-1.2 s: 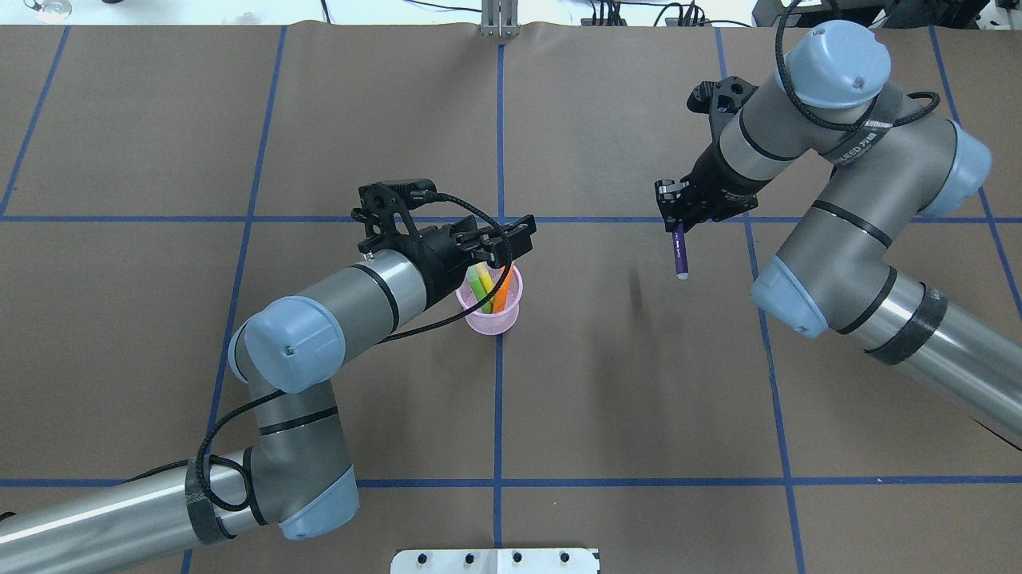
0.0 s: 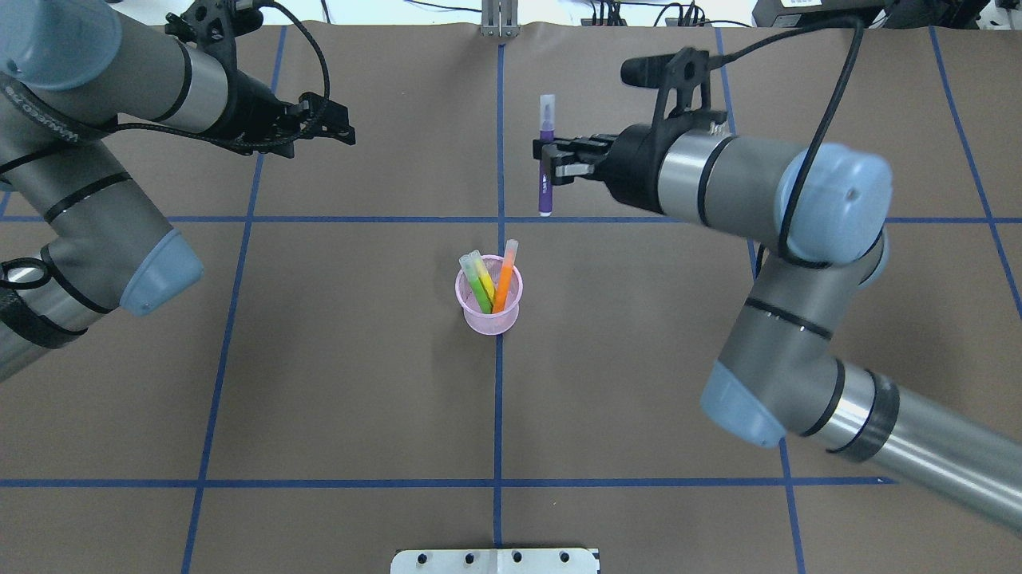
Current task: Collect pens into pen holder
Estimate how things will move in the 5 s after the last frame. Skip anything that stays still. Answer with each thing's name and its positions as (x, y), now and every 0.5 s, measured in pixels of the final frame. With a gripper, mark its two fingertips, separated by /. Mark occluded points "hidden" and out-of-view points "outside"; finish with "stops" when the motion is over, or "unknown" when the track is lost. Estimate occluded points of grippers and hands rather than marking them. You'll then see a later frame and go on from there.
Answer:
purple highlighter pen: (546, 155) (507, 206) (502, 243) (494, 252) (496, 274) stops
robot's left gripper: (298, 151)/(354, 139) (283, 140)/(339, 129) (280, 142)/(336, 130) (280, 145)/(335, 133) (281, 145)/(335, 134) (280, 142)/(334, 131) (222, 107)/(277, 93) (60, 65)/(131, 74) outside outside outside
robot's right gripper: (536, 147)/(547, 144) (488, 220)/(499, 216) (491, 237)/(501, 233) (483, 247)/(494, 242) (473, 262)/(491, 254) (452, 267)/(506, 245) (468, 258)/(536, 236) (606, 219)/(675, 222) (796, 187)/(864, 189) (950, 153)/(1020, 156) outside

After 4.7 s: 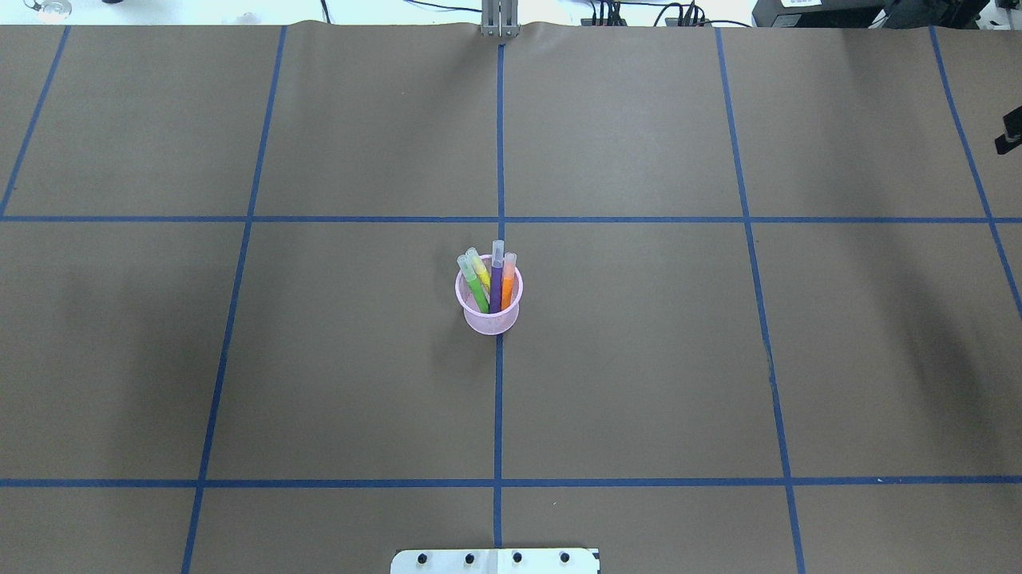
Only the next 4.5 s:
robot's right gripper: (1000, 153)/outside outside outside outside outside outside stops

